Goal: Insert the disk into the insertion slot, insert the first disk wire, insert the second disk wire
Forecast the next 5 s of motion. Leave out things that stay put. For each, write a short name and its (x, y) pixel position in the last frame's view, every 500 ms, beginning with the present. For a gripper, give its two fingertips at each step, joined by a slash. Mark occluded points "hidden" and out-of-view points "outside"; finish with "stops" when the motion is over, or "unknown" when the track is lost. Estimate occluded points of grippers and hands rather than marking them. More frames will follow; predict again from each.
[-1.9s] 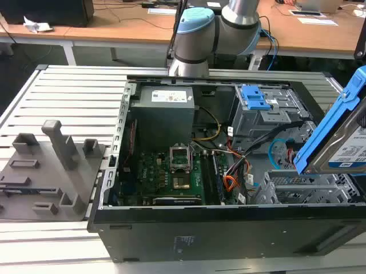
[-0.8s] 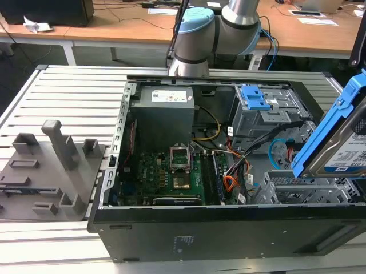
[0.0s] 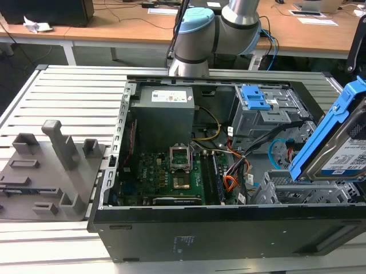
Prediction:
hard disk in blue caddy: (353, 135) (351, 138) (349, 140) (347, 140) (344, 139) (341, 138) (337, 137) (334, 136) (331, 135) (328, 139) (324, 144)
gripper: (345, 118)/(358, 134) (342, 121)/(355, 137) (341, 123)/(353, 139) (338, 126)/(351, 142) (336, 125)/(348, 141) (330, 118)/(341, 133) (325, 113)/(336, 127) (320, 120)/(330, 134) (318, 122)/(328, 136) (316, 126)/(325, 140) (314, 131)/(322, 145)

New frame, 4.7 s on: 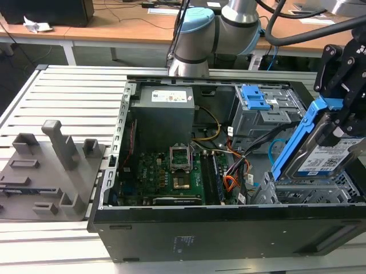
hard disk in blue caddy: (327, 141) (322, 147) (318, 152) (313, 158) (311, 160) (307, 169) (296, 189) (293, 193) stops
gripper: (315, 128)/(325, 142) (312, 134)/(320, 148) (307, 140)/(315, 154) (304, 145)/(312, 159) (302, 148)/(310, 162) (302, 147)/(310, 162) (302, 146)/(311, 163) (306, 155)/(306, 155) (306, 155)/(306, 155) (306, 155)/(306, 155) (310, 152)/(310, 152)

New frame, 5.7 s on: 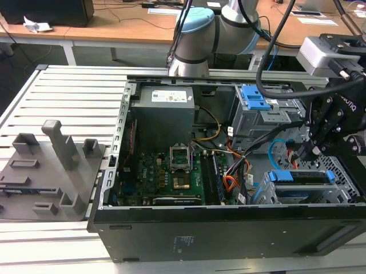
gripper: (307, 157)/(307, 157) (305, 159)/(305, 160) (305, 159)/(306, 160) (305, 159)/(306, 160) (305, 156)/(308, 163) (317, 155)/(321, 162) (318, 153)/(323, 159) (309, 140)/(312, 146) (300, 139)/(303, 145) (297, 140)/(300, 146) (296, 143)/(299, 149)

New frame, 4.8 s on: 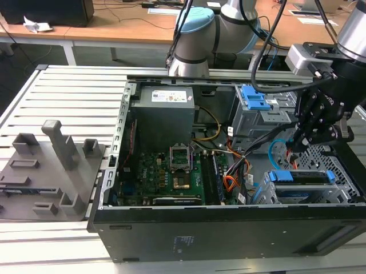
multicoloured power wire with black connector: (293, 156) (293, 156) (293, 156) (293, 156) (293, 156) (293, 156) (295, 157) (298, 160) (303, 164) stops
gripper: (296, 143)/(299, 148) (297, 141)/(299, 147) (295, 138)/(298, 143) (295, 141)/(298, 147) (297, 145)/(300, 151) (298, 147)/(299, 150) (303, 148)/(304, 150) (306, 152)/(308, 155) (312, 162)/(314, 165) (314, 165)/(316, 168) (314, 167)/(316, 169)

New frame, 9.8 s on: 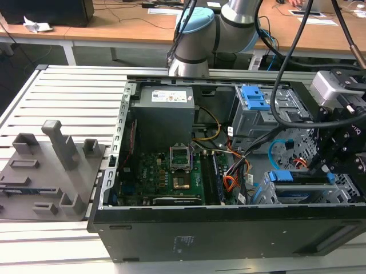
gripper: (314, 166)/(318, 173) (320, 160)/(323, 166) (326, 156)/(327, 156) (325, 156)/(326, 156) (316, 156)/(316, 156) (316, 156)/(316, 156) (316, 156)/(316, 156) (315, 156)/(316, 156) (313, 151)/(318, 161) (305, 139)/(311, 148) (294, 135)/(300, 144)

